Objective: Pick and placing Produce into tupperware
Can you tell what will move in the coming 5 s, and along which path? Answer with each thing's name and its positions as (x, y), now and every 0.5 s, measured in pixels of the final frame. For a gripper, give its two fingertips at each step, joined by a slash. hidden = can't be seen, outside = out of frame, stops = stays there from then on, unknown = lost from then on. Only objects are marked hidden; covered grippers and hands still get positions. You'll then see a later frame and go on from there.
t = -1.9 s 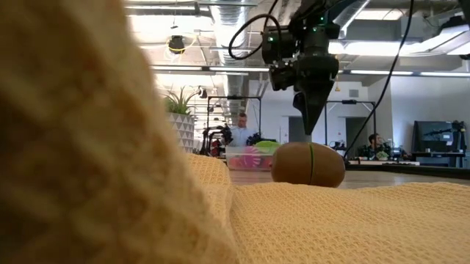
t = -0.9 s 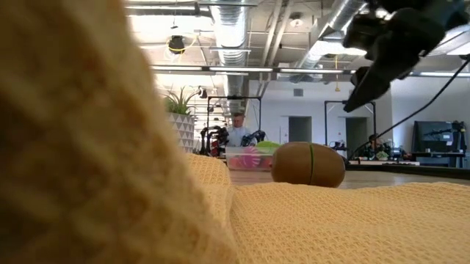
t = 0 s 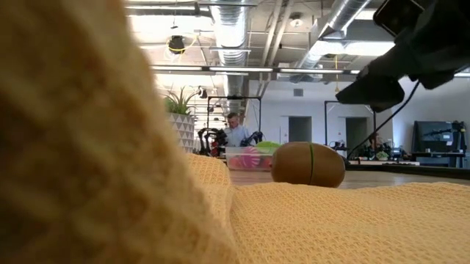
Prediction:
robot's left gripper: (138, 96)/(139, 93) (139, 82)/(123, 68) (58, 79)/(6, 18) outside outside outside outside outside outside outside outside
robot's right gripper: (370, 71)/(338, 100) (360, 72)/(332, 101) (371, 79)/(339, 105) (372, 79)/(340, 105) (361, 66)/(333, 97) (372, 72)/(340, 102) (379, 89)/(344, 112) stops

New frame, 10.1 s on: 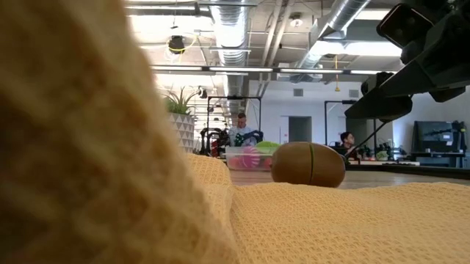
orange toy fruit piece: hidden hidden hidden (178, 14) (201, 25) (223, 46) (245, 67) (250, 83) (248, 90) (246, 105) (247, 122)
robot's left gripper: outside (67, 79)/(41, 83) (156, 29)/(151, 40) (189, 14)/(193, 29) (211, 19)/(216, 35) (235, 41)/(240, 55) (253, 64)/(258, 75) (253, 82)/(259, 89) (250, 88)/(257, 93) (250, 107)/(257, 110) (248, 123)/(255, 127)
robot's right gripper: (384, 92)/(348, 117) (385, 95)/(349, 119) (387, 102)/(351, 124) (389, 108)/(353, 128) (390, 111)/(354, 131) (391, 115)/(356, 133) (392, 118)/(358, 136) (394, 120)/(361, 139) (396, 121)/(362, 140) (393, 124)/(361, 141) (390, 130)/(361, 144)

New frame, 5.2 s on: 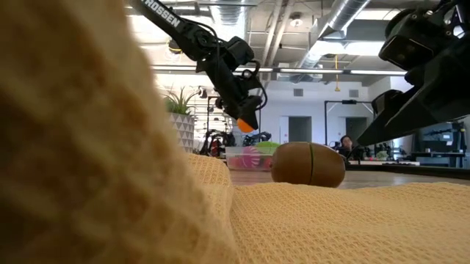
orange toy fruit piece: (246, 123) (248, 122) (252, 119) (256, 116) (252, 120) (249, 124) (247, 129) (245, 133) (245, 143) (248, 149) (248, 149)
robot's left gripper: (248, 123)/(256, 126) (250, 123)/(258, 125) (253, 121)/(261, 123) (258, 116)/(267, 117) (254, 120)/(263, 121) (252, 127)/(259, 127) (249, 145)/(256, 146) (248, 134)/(255, 134) (248, 136)/(256, 135) (250, 133)/(257, 132) (258, 107)/(259, 101)
robot's right gripper: (388, 131)/(360, 144) (372, 132)/(351, 142) stops

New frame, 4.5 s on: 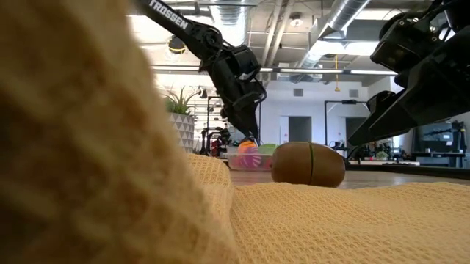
robot's left gripper: (250, 133)/(257, 132) (258, 107)/(259, 101) (249, 96)/(240, 83) (225, 85)/(207, 70) (194, 33)/(174, 28) outside (116, 37)/(113, 46) (103, 55)/(105, 59) (100, 82)/(101, 78) (99, 87)/(99, 84) (98, 89)/(98, 88)
robot's right gripper: (373, 133)/(351, 143) (373, 133)/(351, 143) (374, 134)/(352, 144) (381, 134)/(356, 144) (384, 132)/(358, 143) (376, 115)/(351, 131) (347, 94)/(329, 114) (311, 97)/(308, 116) (333, 79)/(310, 109) (313, 126)/(289, 144) (314, 159)/(293, 175)

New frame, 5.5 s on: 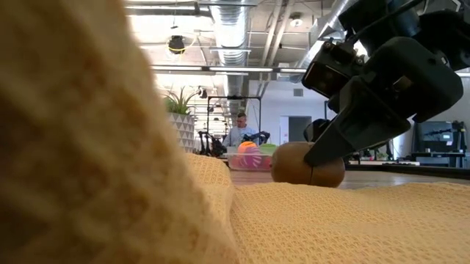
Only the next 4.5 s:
brown toy kiwi: (308, 165) (307, 165) (307, 164) (304, 151) (299, 134) (295, 117) (291, 116) (289, 116) (289, 112) (275, 126)
robot's right gripper: (311, 160)/(292, 175) (310, 160)/(293, 174) (310, 160)/(292, 173) (309, 160)/(291, 171) (309, 114)/(295, 122) (293, 111)/(291, 106) (286, 124)/(290, 115) (283, 119)/(289, 115) (282, 112)/(287, 111) (268, 125)/(274, 126)

